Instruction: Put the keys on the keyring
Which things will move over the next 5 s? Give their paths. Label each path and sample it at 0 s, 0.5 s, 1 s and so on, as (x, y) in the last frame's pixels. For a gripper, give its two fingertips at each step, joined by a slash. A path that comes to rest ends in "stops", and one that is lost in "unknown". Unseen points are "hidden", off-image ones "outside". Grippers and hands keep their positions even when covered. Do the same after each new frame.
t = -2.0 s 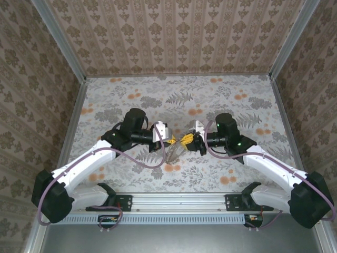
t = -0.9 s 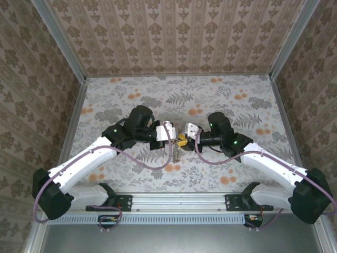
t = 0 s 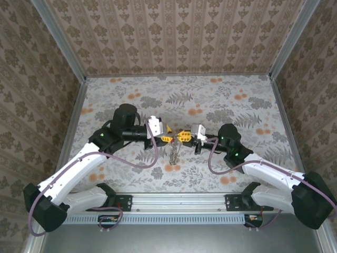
metal keyring plate with small rings: (175, 147) (177, 147) (176, 145) (176, 146) (175, 147) (173, 148) (171, 150) (172, 148) (172, 143) (170, 141) (167, 151)
key with red tag: (172, 138) (172, 136) (172, 137) hidden hidden hidden hidden hidden (166, 135) (166, 133) hidden
robot's left gripper: (171, 132)/(172, 139) (174, 133)/(174, 135) (173, 134)/(173, 135) (172, 138)/(172, 138) (171, 141)/(171, 141) (171, 142)/(171, 142) (171, 142)/(171, 142) (166, 135)/(167, 142) (167, 130)/(169, 135) (168, 132)/(168, 132) (166, 139)/(166, 139)
robot's right gripper: (177, 137)/(177, 137) (176, 136)/(176, 135) (176, 135)/(176, 135) (176, 143)/(177, 138) (177, 145)/(177, 140) (174, 144)/(175, 139) (173, 142)/(173, 141) (173, 140)/(173, 139) (171, 132)/(171, 132) (170, 132)/(170, 132) (171, 140)/(172, 134)

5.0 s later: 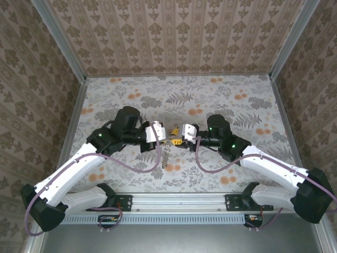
key with red tag: hidden hidden hidden (165, 138) (165, 136) (164, 138) (164, 139) (164, 141) (163, 146) stops
robot's left gripper: (166, 139)/(166, 139) (167, 141)/(167, 141) (167, 140)/(167, 141) (164, 135)/(165, 141) (166, 134)/(166, 137) (156, 125)/(158, 133) (164, 128)/(165, 134) (165, 132)/(166, 138) (164, 137)/(164, 144) (161, 140)/(161, 148) (162, 138)/(163, 141)
robot's right gripper: (171, 140)/(172, 134) (171, 143)/(172, 138) (170, 141)/(170, 141) (168, 136)/(168, 135) (167, 133)/(167, 133) (168, 135)/(168, 134) (168, 136)/(168, 136) (168, 136)/(168, 136) (167, 138)/(167, 138) stops

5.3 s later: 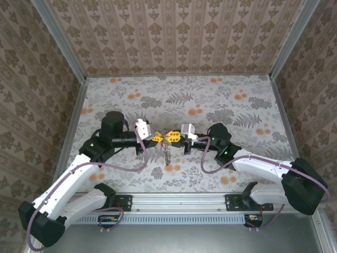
metal keyring plate with small rings: (166, 148) (164, 148) (163, 151) (162, 150) (161, 147) (161, 144) (162, 149) (160, 151) (161, 145) stops
key with red tag: (162, 142) (161, 144) (160, 146) (158, 145) (155, 144) (153, 142) (154, 145) (153, 147) (155, 143) stops
robot's left gripper: (162, 138)/(162, 138) (162, 141)/(162, 141) (162, 143)/(162, 143) (161, 142)/(162, 144) (158, 134)/(159, 138) (156, 135)/(156, 135) (158, 141)/(158, 141) (155, 141)/(155, 141) (157, 142)/(158, 149) (154, 131)/(156, 138) (156, 133)/(157, 138)
robot's right gripper: (165, 138)/(165, 138) (165, 141)/(165, 137) (165, 144)/(165, 140) (164, 143)/(164, 142) (159, 135)/(159, 134) (159, 138)/(159, 135) (160, 142)/(160, 140) (159, 140)/(159, 140) (161, 132)/(161, 132) stops

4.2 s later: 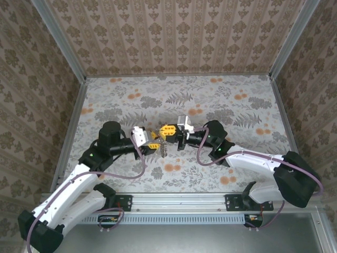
metal keyring plate with small rings: (163, 141) (163, 143) (162, 145) (163, 146) (168, 149) (166, 152) (166, 154) (165, 156) (164, 156) (167, 158) (166, 158)
key with red tag: (156, 140) (157, 141) (157, 142) (158, 143) (159, 145) (159, 148) (160, 151) stops
robot's left gripper: (158, 138)/(160, 145) (155, 132)/(157, 138) (156, 134)/(158, 139) (158, 137)/(158, 139) (156, 137)/(156, 137) (157, 143)/(157, 143) (159, 145)/(159, 145) (160, 145)/(160, 145) (152, 139)/(154, 149) (156, 144)/(159, 155) (159, 142)/(161, 152)
robot's right gripper: (160, 132)/(160, 131) (159, 134)/(159, 134) (159, 135)/(159, 135) (159, 137)/(159, 136) (158, 140)/(158, 134) (168, 149)/(168, 143) (166, 146)/(165, 139) (163, 148)/(163, 144) (165, 148)/(165, 148) stops

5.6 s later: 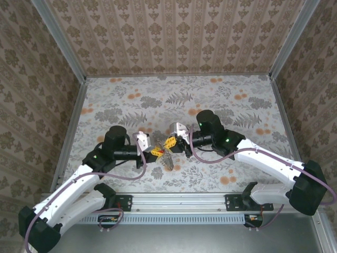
metal keyring plate with small rings: (165, 155) (168, 158) (169, 159) (169, 160) (164, 159) (150, 151) (150, 126) (157, 118) (171, 116) (172, 115) (168, 130)
key with red tag: (160, 151) (158, 151) (158, 150) (158, 149) (156, 148) (155, 142) hidden hidden hidden hidden hidden
key with red and white tag: hidden hidden hidden hidden hidden hidden hidden (168, 125) (182, 121) (183, 120) (174, 139)
robot's left gripper: (162, 153)/(162, 154) (159, 153)/(159, 153) (160, 152)/(160, 152) (160, 149)/(160, 149) (156, 150)/(156, 150) (141, 139)/(141, 139) (142, 109)/(142, 109) (150, 100)/(150, 100) (168, 100)/(168, 100) (169, 106)/(169, 106) (166, 115)/(166, 115)
robot's right gripper: (165, 146)/(165, 146) (168, 150)/(168, 150) (169, 150)/(169, 150) (169, 148)/(169, 148) (173, 154)/(172, 149) (179, 144)/(181, 136) (202, 127)/(219, 115) (213, 122)/(233, 115) (219, 121)/(240, 116) (221, 119)/(242, 114) (218, 120)/(239, 115)

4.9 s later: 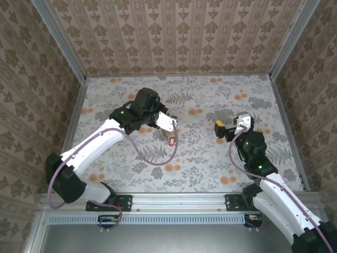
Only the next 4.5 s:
metal keyring plate with small rings: (167, 128) (171, 137) (181, 162) (175, 158) (170, 155) stops
key with red and white tag: (172, 140) (182, 137) (189, 153) hidden hidden (160, 144) stops
robot's left gripper: (166, 112)/(166, 112) (165, 131)/(165, 132) (174, 145)/(174, 145) (167, 145)/(167, 145) (148, 148)/(148, 149) (125, 142)/(127, 148) (108, 118)/(127, 125) (98, 128)/(117, 129) (100, 122)/(118, 121) (99, 121)/(118, 120)
robot's right gripper: (219, 120)/(239, 115) (218, 126)/(238, 122) (220, 128)/(239, 124) (220, 127)/(240, 124) (221, 126)/(242, 123) (228, 123)/(250, 121) (228, 115)/(250, 113) (225, 124)/(243, 122) (224, 117)/(242, 116) (224, 117)/(242, 116)

